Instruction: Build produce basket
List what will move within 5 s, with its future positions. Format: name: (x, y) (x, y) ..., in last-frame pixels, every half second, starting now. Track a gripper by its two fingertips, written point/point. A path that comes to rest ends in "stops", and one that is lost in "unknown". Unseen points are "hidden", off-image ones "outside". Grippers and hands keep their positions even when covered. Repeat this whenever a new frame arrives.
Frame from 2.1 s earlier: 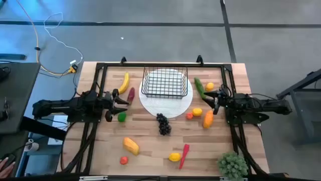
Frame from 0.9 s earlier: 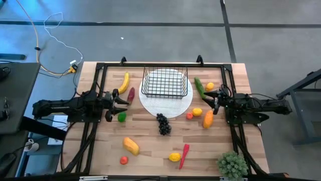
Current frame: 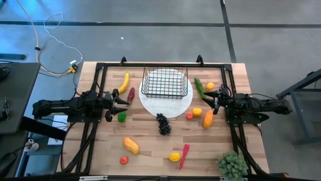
robot's right gripper: (202, 98)/(203, 94) (202, 98)/(203, 94) (202, 98)/(203, 94) (202, 97)/(204, 93) (206, 93)/(208, 89) (207, 98)/(212, 97) (208, 106)/(216, 107) (208, 110)/(216, 111) (207, 111)/(215, 113) (207, 112)/(215, 114) (206, 115)/(215, 116)

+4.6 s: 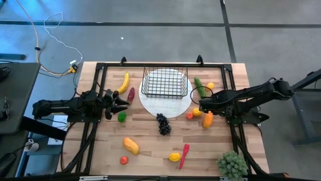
orange mango: (208, 119) (209, 121) (209, 122) (204, 120) (197, 115) (187, 100) (184, 77) (184, 67) (178, 69) (174, 73) (174, 79)
robot's left gripper: (129, 104)/(128, 108) (129, 104)/(128, 108) (129, 104)/(128, 108) (129, 104)/(128, 108) (129, 101)/(128, 104) (129, 100)/(129, 103) (129, 98)/(129, 100) stops
robot's right gripper: (207, 112)/(215, 114) (206, 115)/(214, 117) (207, 118)/(213, 119) (206, 118)/(211, 119) (195, 111)/(199, 112) (185, 93)/(188, 94) (184, 71)/(187, 68) (183, 65)/(186, 61) (175, 66)/(178, 62) (170, 77)/(172, 72) (171, 81)/(173, 77)

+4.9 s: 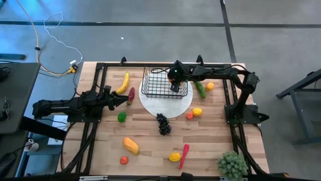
green lime: (122, 117) (122, 117) (122, 117) (122, 117) (122, 117) (122, 117) (122, 117) (122, 117) (122, 117) (122, 117) (128, 109)
robot's left gripper: (129, 97)/(128, 99) (129, 97)/(129, 99) (129, 98)/(129, 100) (127, 93)/(128, 95) (124, 92)/(127, 95) (122, 103)/(127, 105) (121, 108)/(127, 110) (119, 112)/(126, 114) (118, 115)/(125, 118) (119, 116)/(124, 118) (128, 111)/(132, 112)
robot's right gripper: (171, 81)/(172, 77) (172, 80)/(174, 75) (171, 78)/(175, 72) (171, 68)/(175, 61) (174, 55)/(179, 49) (177, 56)/(183, 50) stops

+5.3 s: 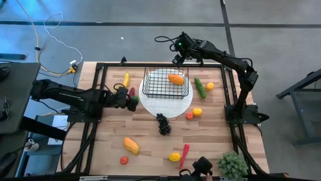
green lime: (134, 101) (139, 85) (137, 72) (137, 64) (145, 65) (148, 68) (152, 71) (154, 73) (160, 80) (162, 83) (162, 84)
robot's left gripper: (134, 101)/(137, 102) (140, 83)/(142, 85) (138, 71)/(140, 74) (138, 63)/(140, 67) (145, 64)/(147, 68) (152, 69)/(154, 73) (153, 72)/(155, 76) (152, 71)/(155, 76) (151, 70)/(155, 76) (152, 61)/(156, 67) (147, 49)/(150, 55)
robot's right gripper: (178, 57)/(184, 51) (178, 55)/(185, 50) (181, 53)/(189, 50) (184, 55)/(192, 54) (185, 55)/(193, 54) (185, 55)/(194, 53) (185, 55)/(194, 53) (186, 56)/(195, 54) (187, 56)/(195, 54) (193, 63)/(202, 62) (194, 79)/(202, 77)

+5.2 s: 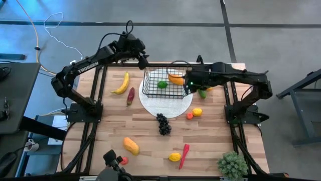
robot's left gripper: (145, 49)/(148, 56) (144, 66)/(147, 72) (141, 79)/(143, 85) (139, 88)/(141, 95) (131, 92)/(134, 100) (131, 96)/(133, 103) (130, 96)/(132, 104) (131, 96)/(132, 104) (131, 96)/(132, 104) (131, 96)/(132, 104) (130, 91)/(133, 99)
robot's right gripper: (192, 87)/(200, 84) (191, 98)/(199, 94) (196, 109)/(203, 102) (201, 116)/(206, 108) (207, 119)/(212, 112) (201, 121)/(204, 113) (197, 117)/(197, 109) (197, 116)/(198, 108) (197, 115)/(199, 107) (198, 115)/(199, 111) (201, 114)/(203, 112)

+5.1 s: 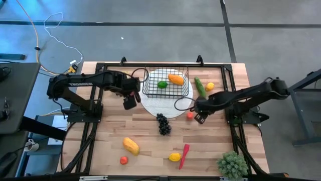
yellow lemon: hidden (190, 88) (178, 68) (170, 70) (168, 76) (169, 79) (172, 86) (177, 91) (180, 94) stops
purple sweet potato: (131, 96) (131, 96) (131, 96) (131, 96) (131, 96) (131, 96) (131, 96) (131, 96) (130, 96) (131, 96) (132, 83)
robot's left gripper: (130, 90)/(133, 97) (133, 78)/(136, 85) (132, 71)/(136, 77) (126, 71)/(130, 76) (122, 79)/(128, 83) (125, 91)/(130, 94) (125, 96)/(131, 98) (127, 96)/(133, 98) (128, 97)/(132, 99) (131, 98)/(133, 98) (131, 87)/(133, 87)
robot's right gripper: (200, 114)/(202, 111) (190, 93)/(192, 91) (174, 71)/(177, 69) (168, 74)/(171, 72) (166, 82)/(169, 80) (167, 84)/(170, 82) (167, 84)/(171, 81) (164, 77)/(169, 74) (164, 73)/(169, 69) (167, 72)/(172, 68) (171, 65)/(177, 62)

